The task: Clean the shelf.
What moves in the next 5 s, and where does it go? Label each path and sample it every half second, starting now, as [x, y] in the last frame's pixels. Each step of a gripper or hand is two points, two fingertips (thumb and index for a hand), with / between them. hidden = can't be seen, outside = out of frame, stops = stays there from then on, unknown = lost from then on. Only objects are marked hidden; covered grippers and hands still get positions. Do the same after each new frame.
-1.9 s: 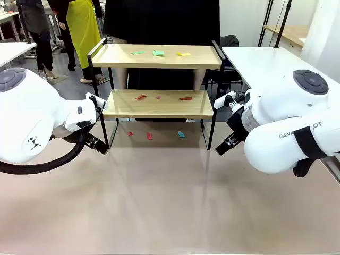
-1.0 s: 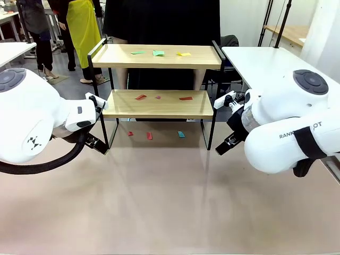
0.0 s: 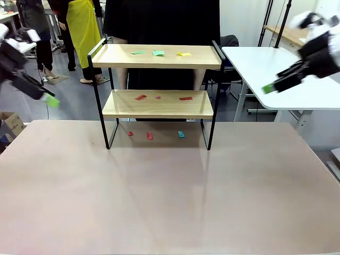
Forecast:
robot's left gripper: [53, 105]/[52, 97] [36, 109]/[44, 97] [35, 109]/[43, 97] [12, 104]/[25, 98] [8, 105]/[22, 99] [7, 112]/[22, 104] stops
robot's right gripper: [283, 78]/[270, 90] [329, 83]/[319, 95] [328, 83]/[317, 95] outside outside outside outside/[339, 98] outside/[339, 100] [334, 95]/[333, 105] stops

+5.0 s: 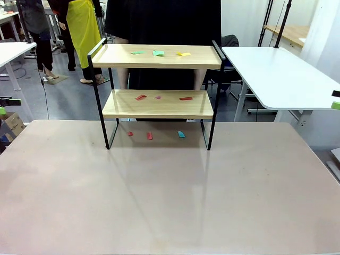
teal microfiber duster: hidden [113, 88] [90, 71] [90, 70] [90, 70] [89, 69] [87, 68] [85, 68] stops
hand on the left: outside [106, 96]/[107, 103] [80, 64]/[81, 76] [81, 65]/[81, 78] [80, 66]/[81, 79] [79, 67]/[80, 79] [76, 67]/[78, 79] [74, 67]/[77, 79] stops
robot's left gripper: [7, 112]/[22, 103] [7, 112]/[22, 103] [7, 112]/[22, 103] [7, 112]/[22, 103] [7, 112]/[22, 103] [6, 109]/[20, 100] outside/[6, 63] outside/[4, 40] [26, 39]/[24, 39] [21, 42]/[17, 42] [52, 67]/[34, 61]

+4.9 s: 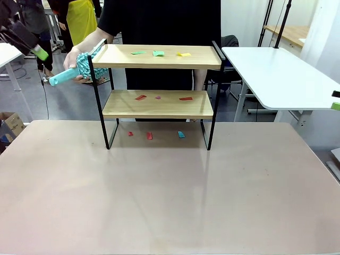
teal microfiber duster: [83, 69] [83, 69] [83, 69] [83, 69] [83, 69] [82, 70] [81, 71] [81, 71] [71, 68] [57, 75] [46, 99]
hand on the left: [72, 67]/[76, 79] [72, 68]/[76, 80] [72, 69]/[76, 80] [72, 69]/[76, 80] [79, 74]/[82, 85] [97, 87]/[97, 96] [115, 99]/[113, 107] outside outside outside outside
robot's left gripper: [47, 60]/[31, 55] [64, 80]/[45, 76] [70, 83]/[50, 78] [67, 85]/[58, 83] [65, 85]/[56, 83] [62, 85]/[58, 85] [61, 86]/[57, 85] [62, 86]/[58, 86] [47, 81]/[44, 80] outside outside

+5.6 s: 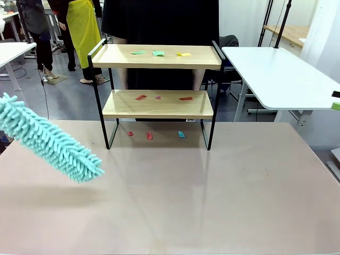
teal microfiber duster: [35, 132] [38, 138] [39, 141] [39, 141] [39, 141] [39, 141] [44, 140] [70, 138] [111, 134] [138, 137] [141, 141]
hand on the right: outside outside [172, 95]/[171, 107] [159, 103]/[158, 114] [154, 117]/[156, 123] [154, 122]/[157, 126] [154, 122]/[157, 126] [154, 123]/[157, 126] [154, 110]/[155, 117] outside outside
robot's left gripper: outside outside outside outside outside outside outside outside [27, 110]/[31, 107] [64, 143]/[65, 140] [65, 145]/[66, 141]

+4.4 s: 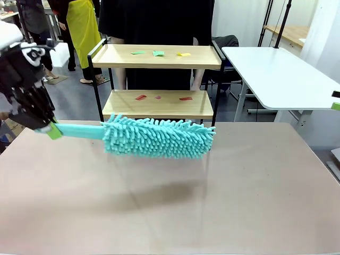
teal microfiber duster: [137, 137] [141, 141] [146, 151] [160, 159] [170, 153] [179, 145] [183, 145] [185, 143] [189, 140] [191, 139] [194, 139]
robot's left gripper: [60, 138]/[61, 135] [64, 144]/[65, 141] [82, 160]/[82, 158] [114, 172]/[112, 169] [138, 170]/[134, 168] [157, 167]/[153, 166] [163, 168]/[159, 167] [177, 170]/[173, 170] [188, 166]/[184, 166] [191, 162]/[187, 163] [199, 167]/[195, 168]

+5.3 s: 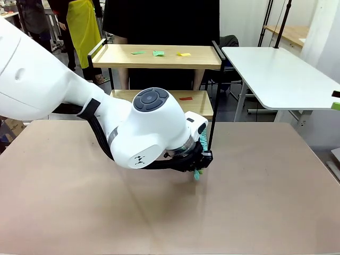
teal microfiber duster: [195, 143] [194, 144] [184, 144] [162, 145] [140, 144] [122, 142] [113, 141] [120, 140] [145, 141] [151, 144] [137, 145]
robot's left gripper: [202, 173]/[198, 173] [201, 174]/[197, 175] [192, 175]/[189, 176] [167, 176]/[163, 177] [138, 178]/[134, 179] [111, 172]/[107, 171] [112, 172]/[107, 171] [116, 169]/[112, 169] [133, 168]/[129, 167] [120, 168]/[118, 167] [83, 163]/[82, 161]

